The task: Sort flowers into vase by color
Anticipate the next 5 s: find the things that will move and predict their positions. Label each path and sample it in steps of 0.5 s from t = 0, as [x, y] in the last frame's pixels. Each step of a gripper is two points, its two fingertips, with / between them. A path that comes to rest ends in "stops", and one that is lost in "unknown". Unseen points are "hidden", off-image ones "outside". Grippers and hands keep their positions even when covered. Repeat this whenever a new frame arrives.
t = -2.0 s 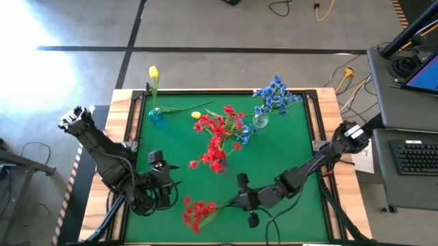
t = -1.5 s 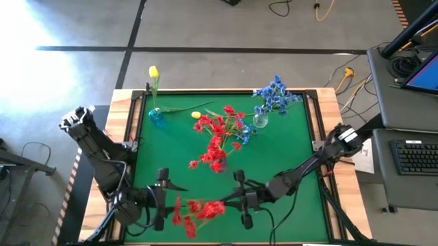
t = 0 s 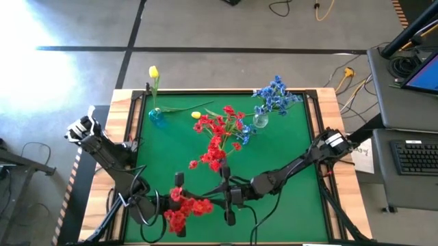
red flower sprig: [191, 208] [178, 194] [164, 157] [170, 141] [180, 141] [186, 145] [193, 147] [194, 148] stops
robot's left gripper: [209, 202]/[209, 202] [200, 191]/[200, 191] [174, 145]/[174, 145] [189, 139]/[189, 139] [198, 144]/[198, 144] [204, 148]/[204, 148] [209, 151]/[209, 151] [208, 149]/[208, 149] [209, 150]/[209, 151] stops
robot's right gripper: [203, 199]/[203, 195] [208, 204]/[207, 190] [219, 203]/[217, 188] [228, 199]/[226, 185] [233, 195]/[231, 181] [233, 194]/[231, 180] [233, 193]/[231, 179] [233, 193]/[231, 179] [237, 185]/[238, 173] [238, 172]/[242, 159] [229, 171]/[234, 157]

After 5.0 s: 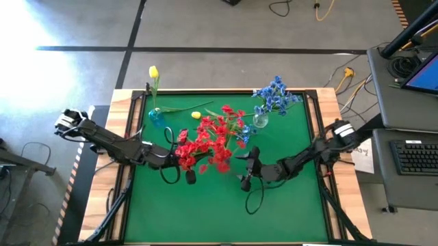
red flower sprig: [196, 149] [198, 150] [198, 150] [198, 150] [196, 147] [194, 146] [195, 146] [197, 146] [204, 146] [210, 147] [213, 149]
robot's left gripper: [212, 152]/[212, 152] [213, 152]/[213, 152] [213, 153]/[213, 153] [213, 152]/[213, 152] [211, 149]/[211, 149] [207, 149]/[207, 149] [210, 150]/[210, 150] [210, 148]/[210, 148] [219, 152]/[219, 152] stops
robot's right gripper: [229, 171]/[234, 157] [222, 169]/[226, 156] [218, 168]/[222, 155] stops

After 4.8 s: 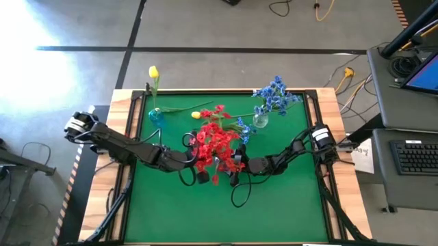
red flower sprig: [211, 148] [213, 150] [208, 150] [204, 152] [202, 152] [200, 153] [201, 153] [202, 153] [205, 151] stops
robot's left gripper: [220, 151]/[220, 152] [221, 151]/[222, 151] [218, 148]/[221, 157] [211, 146]/[215, 161] [205, 146]/[209, 161] [188, 150]/[191, 165] [196, 152]/[201, 166] [206, 149]/[211, 162] [212, 151]/[213, 153] [214, 153]/[214, 153] [214, 154]/[215, 157]

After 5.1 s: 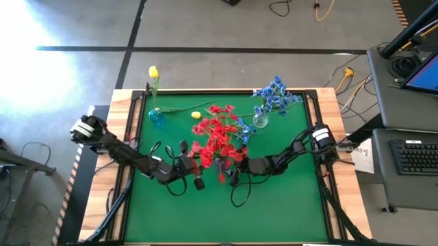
robot's left gripper: [213, 154]/[215, 159] [205, 151]/[212, 162] [201, 156]/[208, 168] [198, 155]/[205, 168] [198, 155]/[204, 168] [195, 161]/[200, 175] [185, 162]/[189, 177] [180, 155]/[184, 170] stops
robot's right gripper: [219, 167]/[222, 155] [218, 168]/[222, 155] [218, 169]/[222, 155] [219, 169]/[223, 155] [220, 168]/[224, 154] [231, 166]/[235, 152] [244, 154]/[249, 141] [242, 146]/[248, 134] [241, 145]/[246, 133] [240, 145]/[245, 133] [242, 139]/[246, 130]

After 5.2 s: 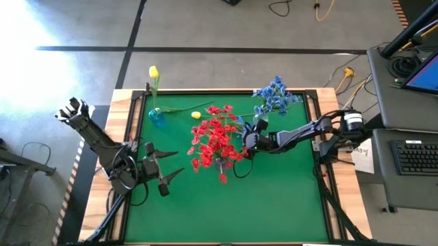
blue flower sprig: [235, 133] [236, 133] [237, 135] [241, 139] [252, 142] [265, 150] [271, 156] [271, 157] [270, 160] [271, 161] [277, 164]
robot's left gripper: [179, 154]/[184, 168] [179, 154]/[184, 168] [179, 154]/[184, 168] [179, 154]/[184, 168] [179, 154]/[184, 169] [179, 154]/[184, 169] [179, 154]/[184, 169] [179, 154]/[184, 169] [181, 157]/[185, 172] [181, 159]/[185, 175] [183, 162]/[186, 178]
robot's right gripper: [242, 138]/[246, 130] [243, 136]/[244, 133] [242, 140]/[242, 140] [248, 144]/[248, 144] [259, 146]/[259, 146] [277, 163]/[277, 163] [285, 170]/[287, 164] [275, 159]/[280, 148] [258, 160]/[260, 149] [259, 160]/[260, 153] [269, 157]/[269, 156]

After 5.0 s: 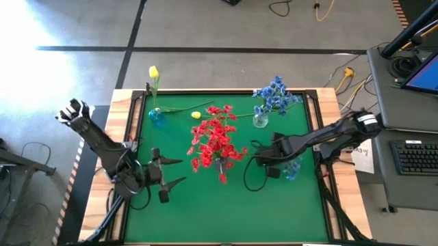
blue flower sprig: [277, 164] [280, 181] [269, 192] [256, 198] [249, 203] [249, 203] [250, 203] [250, 203] [251, 203] [252, 204] [236, 213]
robot's left gripper: [183, 162]/[186, 178] [192, 174]/[194, 189] [206, 189]/[208, 204] [214, 196]/[215, 209] [216, 197]/[217, 210] [217, 201]/[217, 210] [218, 201]/[219, 206] [228, 201]/[229, 208] [228, 202]/[228, 202] [224, 202]/[224, 202] [211, 205]/[211, 205]
robot's right gripper: [269, 157]/[269, 156] [274, 175]/[274, 174] [262, 188]/[262, 187] [247, 195]/[247, 195] [236, 203]/[236, 202] [240, 200]/[240, 200] [241, 199]/[241, 198] [240, 198]/[240, 198] [240, 201]/[239, 197] [240, 206]/[240, 193] [269, 218]/[271, 202]

